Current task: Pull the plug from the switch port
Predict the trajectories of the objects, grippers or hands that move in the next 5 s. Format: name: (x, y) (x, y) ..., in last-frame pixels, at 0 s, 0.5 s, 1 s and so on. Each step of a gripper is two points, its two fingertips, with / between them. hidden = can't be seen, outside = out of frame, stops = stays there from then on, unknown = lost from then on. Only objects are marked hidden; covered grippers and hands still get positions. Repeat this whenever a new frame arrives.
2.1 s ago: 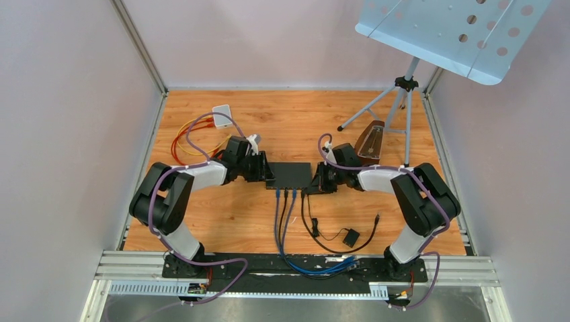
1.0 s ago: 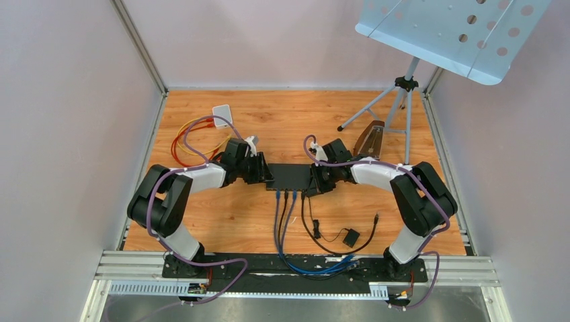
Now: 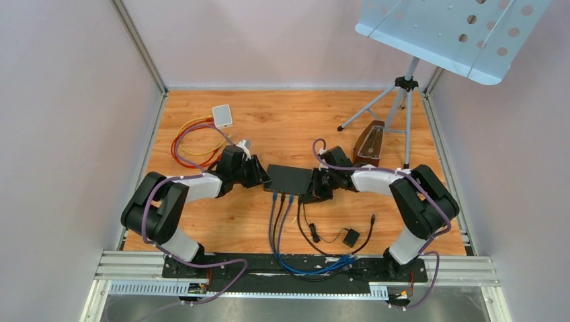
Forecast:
robot's left gripper: (266, 181)/(271, 179) (263, 181)/(269, 179) (261, 184)/(266, 182) (260, 186)/(266, 183) (260, 186)/(266, 183) (259, 190)/(269, 186) (258, 165)/(275, 169) (273, 179)/(284, 189) (279, 179)/(289, 191) stops
robot's right gripper: (302, 202)/(303, 202) (300, 203)/(301, 203) (302, 193)/(303, 193) (301, 191)/(301, 191) (302, 192)/(302, 192) (300, 196)/(307, 195) (308, 196)/(315, 198) (303, 192)/(309, 195) (300, 192)/(306, 196) stops

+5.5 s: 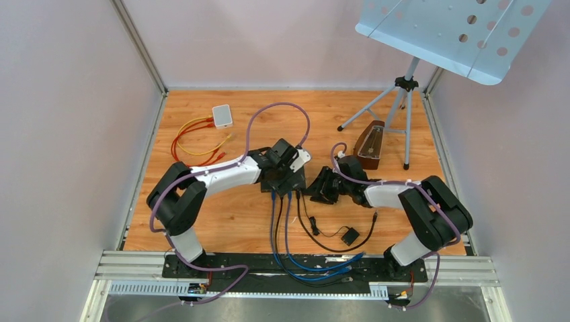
black power adapter with thin cord: (338, 230) (338, 230) (338, 230) (338, 230) (338, 230) (338, 230) (338, 230) (338, 230) (339, 233) (339, 224) (340, 189)
robot's left gripper: (271, 170)/(285, 189) (271, 154)/(288, 172) (275, 167)/(289, 184) (274, 174)/(285, 190) (275, 174)/(285, 189) (276, 175)/(285, 189) (277, 175)/(286, 188) (277, 176)/(286, 188) (278, 174)/(286, 186) (275, 169)/(288, 184) (273, 150)/(293, 166)
robot's right gripper: (303, 193)/(310, 198) (305, 193)/(310, 197) (301, 193)/(306, 197) (299, 191)/(303, 195) (300, 191)/(303, 194) (299, 190)/(303, 193) (302, 188)/(304, 191) (302, 189)/(303, 189) (303, 197)/(304, 197) (320, 172)/(321, 172) (339, 137)/(340, 137)

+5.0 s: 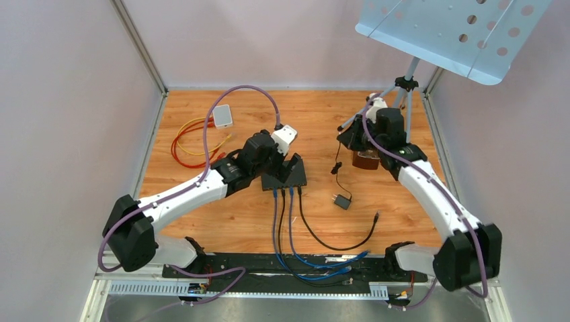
robot's left gripper: (272, 151)/(292, 167) (263, 152)/(285, 165) (258, 153)/(280, 165) (256, 154)/(279, 165) (254, 152)/(277, 162) (254, 158)/(276, 168) (266, 155)/(285, 168) (267, 159)/(284, 173) (268, 164)/(283, 178) stops
robot's right gripper: (338, 138)/(339, 138) (322, 153)/(325, 154) (333, 174)/(344, 176) (345, 203)/(356, 210) (342, 193)/(354, 199) (333, 170)/(344, 174) (303, 187)/(309, 191) (299, 186)/(304, 190) stops

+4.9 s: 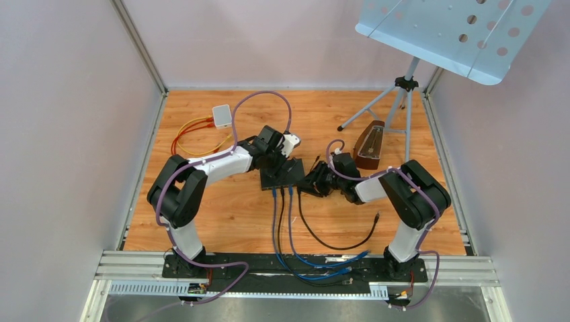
robot's left gripper: (271, 165)/(285, 178) (271, 165)/(285, 178) (270, 165)/(285, 179) (271, 166)/(286, 180) (271, 169)/(284, 182) (272, 169)/(285, 181) (273, 170)/(285, 181) (273, 170)/(285, 181) (276, 167)/(288, 178) (275, 166)/(288, 178) (247, 150)/(270, 158)
robot's right gripper: (297, 184)/(301, 188) (299, 187)/(299, 187) (301, 191)/(301, 192) (300, 193)/(303, 195) (300, 189)/(303, 194) (300, 188)/(304, 193) (301, 190)/(303, 192) (302, 190)/(303, 191) (305, 199)/(305, 200) (303, 199)/(310, 201) (298, 211)/(307, 210)

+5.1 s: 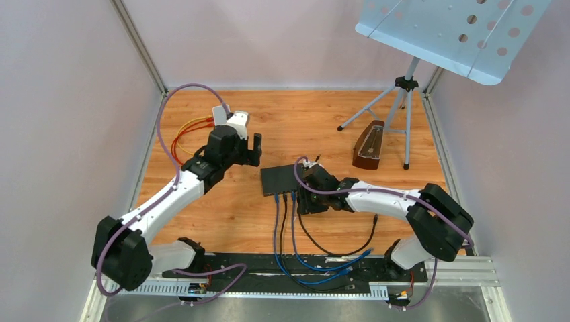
short black ethernet cable: (334, 235) (335, 232) (342, 214) (349, 189) (340, 189) (337, 194) (339, 193) (337, 185) stops
robot's left gripper: (237, 146)/(261, 151) (227, 148)/(252, 150) (226, 148)/(250, 150) (229, 150)/(253, 152) (227, 151)/(251, 153) (227, 151)/(251, 153) (229, 153)/(253, 155) (236, 159)/(259, 162) (250, 164)/(270, 167) (261, 169)/(278, 176) (273, 172)/(286, 187)
robot's right gripper: (298, 212)/(307, 211) (301, 217)/(303, 216) (313, 193)/(314, 193) (316, 164)/(317, 164) (307, 163)/(308, 163) (311, 164)/(312, 165) (315, 163)/(316, 163) (306, 161)/(313, 162) (303, 188)/(309, 190) (295, 192)/(301, 196) (294, 190)/(299, 195)

